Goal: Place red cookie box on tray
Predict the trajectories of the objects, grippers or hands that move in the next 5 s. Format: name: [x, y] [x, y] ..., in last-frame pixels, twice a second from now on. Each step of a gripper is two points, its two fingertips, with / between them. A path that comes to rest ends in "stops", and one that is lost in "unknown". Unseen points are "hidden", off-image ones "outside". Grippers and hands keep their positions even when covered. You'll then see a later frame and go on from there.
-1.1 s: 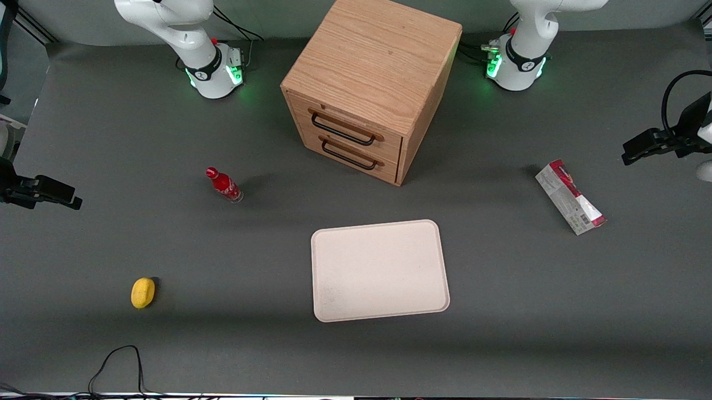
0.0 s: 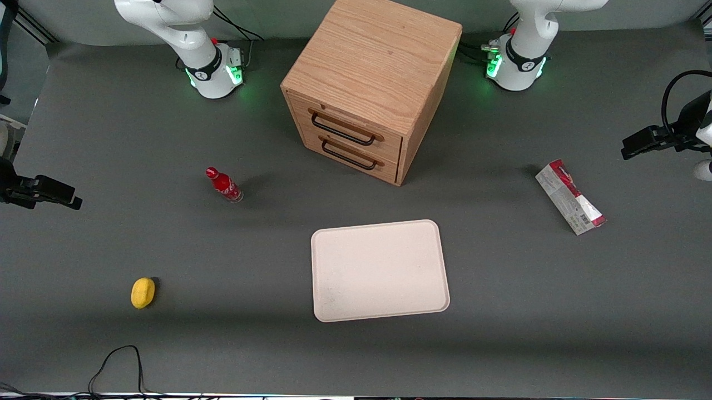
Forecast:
red and white cookie box: [571, 197] [571, 197] [571, 197] [571, 197] [571, 197] [571, 197] [571, 197] [571, 197] [578, 193] [629, 147] [611, 153]
gripper: [624, 155]/[672, 147] [678, 127]/outside [672, 127]/outside [621, 165]/[654, 147] [580, 184]/[606, 169] [566, 196]/[590, 181] [563, 197]/[583, 185] [566, 193]/[568, 192] [572, 191]/[573, 191] [619, 144]/[621, 143] [655, 119]/[656, 119]

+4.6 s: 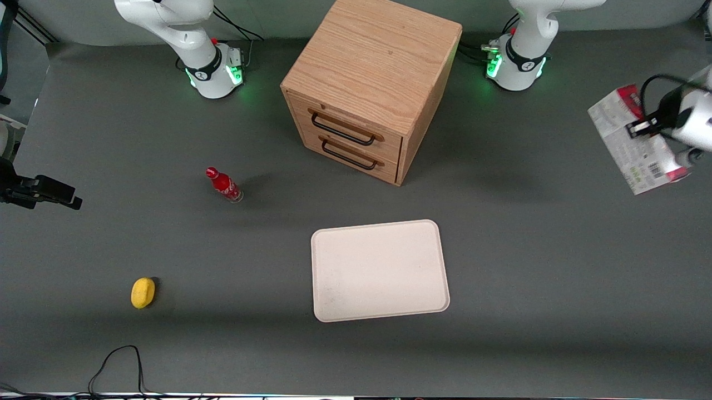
red and white cookie box: [639, 139] [604, 156] [570, 174] [503, 216] [435, 259] stops
gripper: [631, 134]/[633, 133] [652, 123]/[654, 123] [568, 166]/[570, 166] [451, 230]/[453, 229] [429, 256]/[430, 255] [426, 254]/[427, 254] [427, 255]/[429, 255] [423, 260]/[449, 258] [429, 254]/[463, 249] [486, 216]/[527, 212] [578, 169]/[624, 162]

